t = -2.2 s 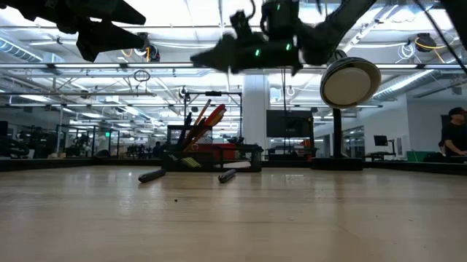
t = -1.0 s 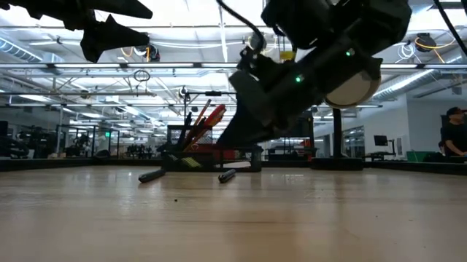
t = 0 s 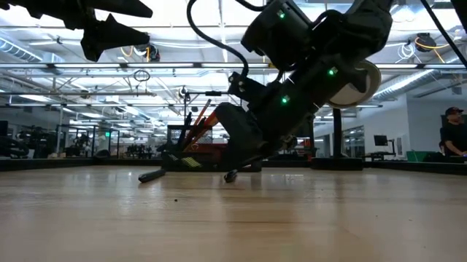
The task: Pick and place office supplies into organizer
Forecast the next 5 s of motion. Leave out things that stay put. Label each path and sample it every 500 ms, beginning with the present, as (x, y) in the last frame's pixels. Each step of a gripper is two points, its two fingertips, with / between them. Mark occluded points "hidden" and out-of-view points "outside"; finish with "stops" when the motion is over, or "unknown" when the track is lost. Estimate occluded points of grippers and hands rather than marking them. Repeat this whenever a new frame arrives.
black pen: (231, 175) (232, 177) (235, 178) (236, 179) (236, 179) (236, 179) (236, 179) (236, 179) (235, 180) (243, 179) (243, 178)
robot's left gripper: (152, 39)/(153, 15) (152, 39)/(153, 14) (152, 39)/(153, 15) (152, 40)/(152, 15) (152, 40)/(153, 16) (151, 44)/(150, 21) (151, 48)/(149, 26) (149, 43)/(145, 20) (146, 31)/(138, 3) (142, 24)/outside (145, 28)/outside
robot's right gripper: (221, 170)/(229, 169) (230, 183)/(233, 181) (226, 187)/(226, 186) (192, 100)/(195, 104) (245, 120)/(255, 131) (237, 133)/(264, 156) (222, 155)/(245, 173) (241, 184)/(266, 196) (270, 216)/(282, 217) (282, 233)/(286, 232) (285, 238)/(283, 234)

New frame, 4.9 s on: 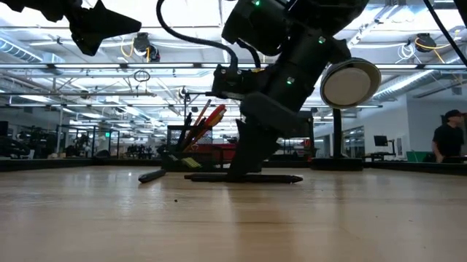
black pen: (244, 178) (242, 178) (256, 178) (241, 136) (226, 75) (214, 46) (208, 37) (205, 29) (201, 29) (199, 35) (199, 46)
robot's left gripper: (143, 26)/outside (151, 28)/outside (156, 25)/outside (157, 24)/outside (157, 15)/outside (163, 20)/outside (183, 30)/(180, 6) (189, 23)/outside (188, 11)/(186, 0) (188, 8)/(187, 3) (189, 21)/(189, 17)
robot's right gripper: (284, 239)/(283, 235) (278, 233)/(277, 231) (253, 183)/(253, 182) (228, 145)/(228, 144) (216, 61)/(216, 62) (201, 31)/(201, 32) (200, 32)/(201, 33) (195, 19)/(196, 21) (196, 21)/(196, 22) (196, 21)/(196, 21) (236, 43)/(237, 45)

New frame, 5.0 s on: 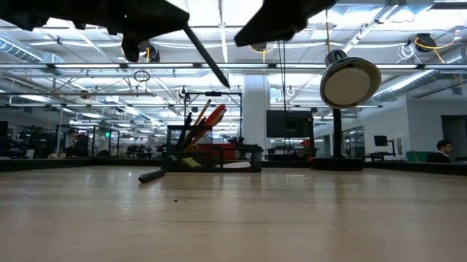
black pen: (199, 46) (189, 49) (181, 76) (179, 88) (184, 108) (186, 129) (185, 135) (184, 138) stops
robot's left gripper: (189, 18)/(189, 14) (180, 31)/(181, 29) (168, 64)/(169, 63) (171, 70)/(173, 69) (183, 86)/(185, 85) (192, 114)/(196, 112) (189, 102)/(200, 94) (151, 92)/(162, 84) (158, 128)/(173, 119) (140, 152)/(157, 146) (142, 154)/(159, 153)
robot's right gripper: (233, 44)/(234, 45) (285, 62)/(285, 65) (303, 45)/(301, 50) (303, 44)/(301, 49) (303, 46)/(301, 51) (303, 47)/(301, 51) (305, 55)/(303, 59) (313, 75)/(311, 78) (337, 96)/(332, 99) (331, 104)/(327, 107) (330, 100)/(326, 104)

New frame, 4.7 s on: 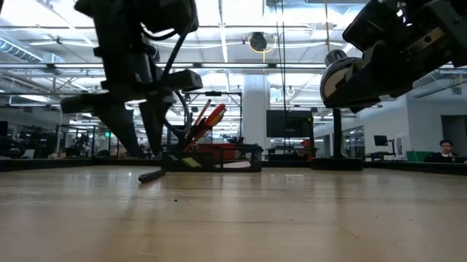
black pen: (153, 175) (153, 175) (153, 175) (153, 175) (152, 175) (150, 175) (154, 175) (160, 168) (186, 157) (252, 110) (280, 70)
robot's left gripper: (140, 158)/(158, 155) (145, 155)/(163, 154) (147, 158)/(165, 157) (143, 170)/(162, 169) (141, 182)/(159, 180) (149, 183)/(151, 183) (156, 179)/(159, 179) (160, 172)/(163, 172) (177, 163)/(180, 162) (256, 108)/(258, 106) (279, 72)/(281, 70)
robot's right gripper: (331, 101)/(327, 105) (331, 102)/(327, 105) (331, 101)/(327, 105) (330, 100)/(326, 104) (330, 100)/(326, 104) (330, 100)/(326, 104) (330, 101)/(326, 104) (327, 101)/(323, 104) (322, 102)/(319, 104) (300, 70)/(299, 75) (308, 37)/(304, 45)

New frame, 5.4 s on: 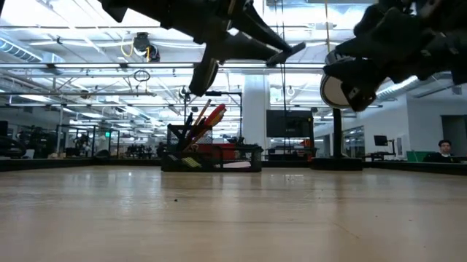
black pen: (287, 54) (289, 47) (291, 41) (291, 40) (290, 41) (287, 45) (270, 57) (246, 66) (231, 56) (213, 78) (196, 90)
robot's left gripper: (285, 57)/(287, 54) (290, 45)/(292, 41) (291, 40)/(293, 36) (292, 40)/(293, 36) (292, 39)/(293, 35) (289, 45)/(292, 39) (212, 63)/(228, 42) (173, 25)/(187, 8) (149, 24)/(161, 10) (139, 14)/outside (136, 9)/outside
robot's right gripper: (331, 54)/(322, 69) (323, 25)/(309, 59) (306, 27)/(297, 58) (286, 31)/(279, 62) (287, 27)/(283, 39) (288, 27)/(286, 33) (284, 35)/(282, 40) (251, 39)/(251, 41) (232, 36)/(233, 37) (213, 60)/(214, 60) (196, 69)/(197, 69)

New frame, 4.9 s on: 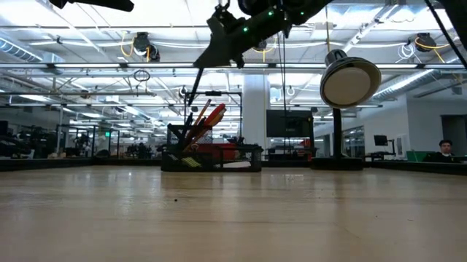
black pen: (197, 82) (190, 121) (180, 130) (168, 130) (174, 132) (180, 134) stops
orange pencil: (195, 126) (195, 126) (188, 127) (177, 122) (190, 127) stops
robot's left gripper: (136, 9)/outside (134, 21)/(145, 4) (134, 24)/(145, 6) (134, 24)/(145, 6) (138, 20)/(147, 2) outside (175, 65)/(173, 51) (151, 83)/(139, 73) (145, 86)/(131, 77) (151, 94)/(141, 87) (140, 79)/(130, 70)
robot's right gripper: (197, 63)/(198, 63) (191, 97)/(192, 98) (187, 112)/(189, 113) (178, 94)/(182, 94) (190, 58)/(194, 62) (258, 12)/(254, 23) (331, 34)/(322, 43) (372, 46)/(357, 56) (366, 63)/(353, 71) (357, 61)/(346, 67) (365, 62)/(354, 68)

